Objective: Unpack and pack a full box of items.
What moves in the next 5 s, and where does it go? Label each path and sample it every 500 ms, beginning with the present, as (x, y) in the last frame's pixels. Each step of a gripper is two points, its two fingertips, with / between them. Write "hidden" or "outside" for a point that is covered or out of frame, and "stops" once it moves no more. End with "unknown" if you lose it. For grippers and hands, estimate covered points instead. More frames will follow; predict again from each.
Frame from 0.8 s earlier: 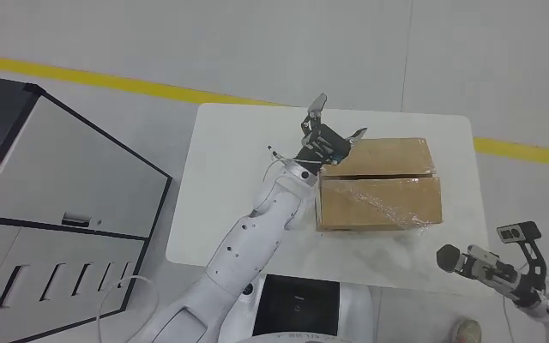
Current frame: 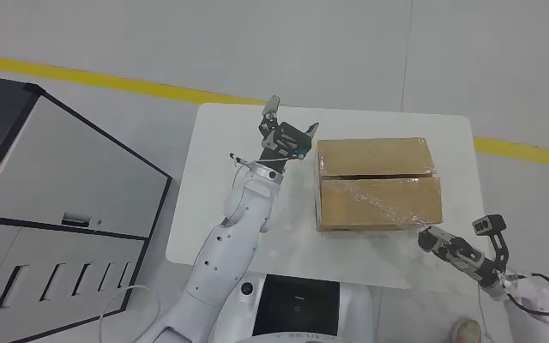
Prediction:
clear packing tape strip: (378, 203) (378, 203) (381, 199) (384, 185) (380, 174) (377, 163) (378, 167) (379, 171) (381, 177) (381, 182) (381, 185)
robot's left gripper: (272, 95)/(321, 126) (266, 98)/(316, 128) (263, 100)/(313, 129) (270, 112)/(317, 140) (273, 121)/(321, 149) (284, 140)/(326, 173) (303, 143)/(339, 177) (309, 142)/(342, 178) (317, 142)/(348, 180) (325, 144)/(356, 183) (336, 145)/(365, 186)
robot's right gripper: (431, 227)/(419, 233) (421, 229)/(420, 229) (429, 219)/(428, 219) (445, 190)/(445, 190) (437, 157)/(437, 157) (439, 142)/(439, 142) (444, 156)/(444, 156) (442, 168)/(442, 168) (443, 177)/(443, 178) (438, 178)/(438, 178) (446, 178)/(444, 183)

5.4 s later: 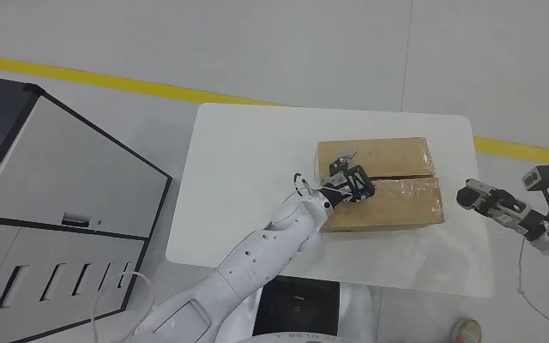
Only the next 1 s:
robot's left gripper: (351, 146)/(378, 190) (366, 145)/(392, 191) (338, 108)/(382, 150)
robot's right gripper: (469, 179)/(459, 191) (475, 183)/(464, 195) outside/(539, 172)

